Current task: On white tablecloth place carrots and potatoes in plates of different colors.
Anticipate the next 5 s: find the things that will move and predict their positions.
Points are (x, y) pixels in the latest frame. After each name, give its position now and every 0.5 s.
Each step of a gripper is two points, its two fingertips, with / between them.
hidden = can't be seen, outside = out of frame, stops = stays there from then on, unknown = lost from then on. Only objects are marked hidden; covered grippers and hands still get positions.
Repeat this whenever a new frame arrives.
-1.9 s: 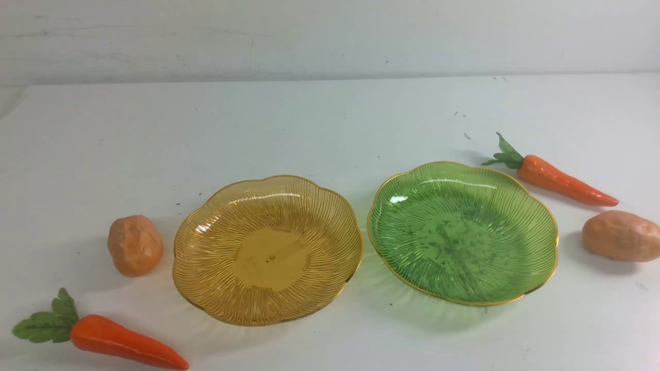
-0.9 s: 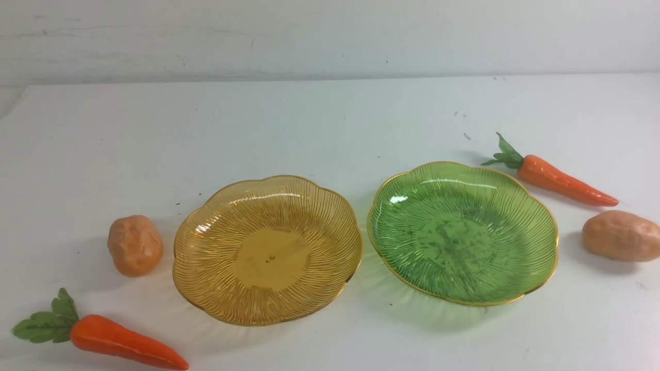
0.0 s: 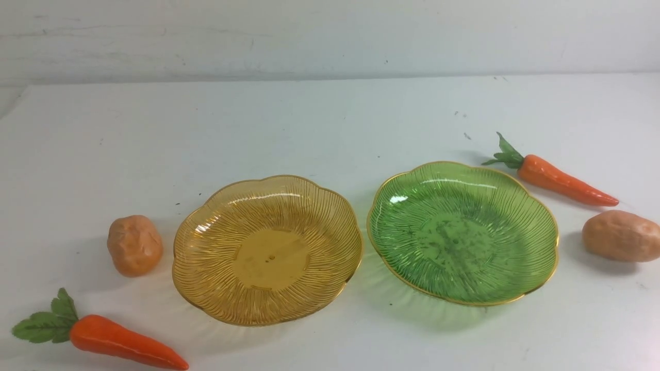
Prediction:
toy potato: (622, 236) (622, 236) (622, 236) (622, 232) (576, 195) (501, 179) (479, 207) (469, 199) (460, 190) stops
toy carrot with green leaves: (552, 176) (552, 176) (552, 176) (552, 176) (552, 176) (552, 176) (552, 176) (552, 176) (552, 176) (509, 194) (378, 230)
robot's right gripper: outside outside (622, 221)/outside (614, 262)/(644, 244) (517, 187)/(549, 178) (474, 221)/(512, 207) (503, 173)/(528, 160) (569, 168)/(574, 165) (541, 199)/(573, 180) (545, 129)/(565, 126) (310, 214)/(330, 207)

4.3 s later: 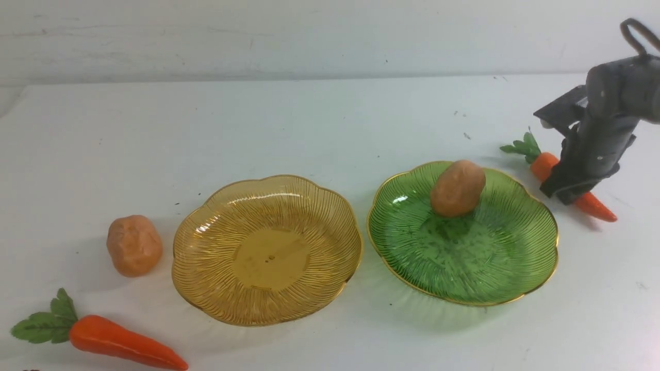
toy carrot with green leaves: (562, 180) (431, 216) (299, 251) (246, 266) stops
toy carrot with green leaves: (101, 336) (101, 336) (101, 336) (101, 336) (101, 336) (101, 336) (101, 336) (102, 316) (102, 312) (102, 312) (109, 319)
robot's left gripper: outside outside outside (33, 351)/(33, 351) (88, 331)/(88, 331) (100, 357)/(119, 346) (84, 345)/(122, 322) (72, 256)/(73, 255) (69, 323)/(122, 307) (110, 339)/(130, 334) (77, 215)/(101, 207)
robot's right gripper: (568, 199)/(583, 189) (374, 183)/(390, 180) (285, 229)/(320, 214) (359, 125)/(365, 123) (593, 213)/(593, 213) (612, 246)/(612, 246) (615, 242)/(615, 242) (613, 239)/(613, 239) (609, 239)/(609, 239) (608, 239)/(608, 239) (597, 238)/(597, 238)

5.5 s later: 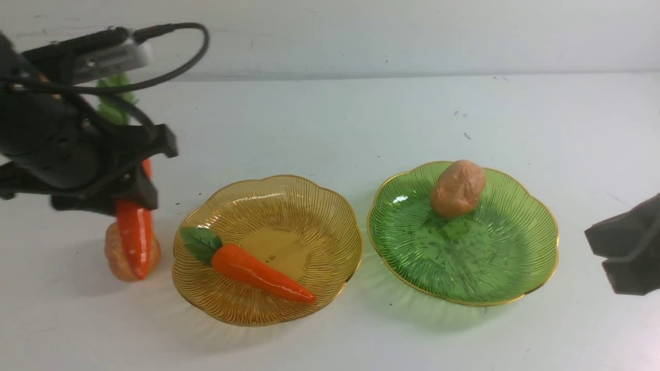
toy potato: (458, 189) (458, 189) (458, 189) (458, 189) (458, 189) (458, 189) (458, 189) (464, 189) (476, 197) stops
toy carrot with green leaves: (130, 181) (272, 216) (281, 223) stops
toy potato: (132, 250) (131, 247) (136, 245) (138, 245) (124, 232) (104, 208) (331, 202) (420, 221) (420, 232) (419, 225) (424, 228)
robot's left gripper: (243, 189)/(262, 181) (256, 193)/(298, 174) (90, 162)/(92, 162) (90, 200)/(109, 198) (92, 222)/(152, 211) (100, 253)/(138, 248) (361, 164)/(397, 161) (406, 193)/(455, 188) (401, 149)/(408, 149) (390, 137)/(390, 137) (360, 126)/(360, 126)
robot's right gripper: (595, 238)/(595, 238) (596, 244)/(596, 244) (596, 244)/(596, 244) (596, 246)/(596, 246) (592, 236)/(592, 236) (591, 237)/(591, 237) (624, 185)/(624, 185) outside outside outside outside

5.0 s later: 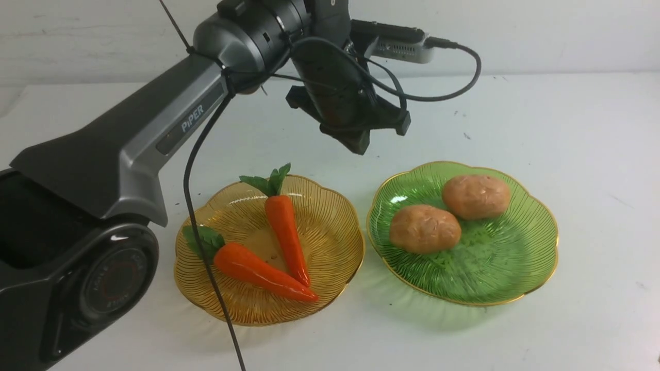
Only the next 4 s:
robot's left gripper: (362, 128)/(362, 128) (180, 173)/(180, 173) (26, 283)/(26, 283) (34, 312)/(34, 312) outside outside stops

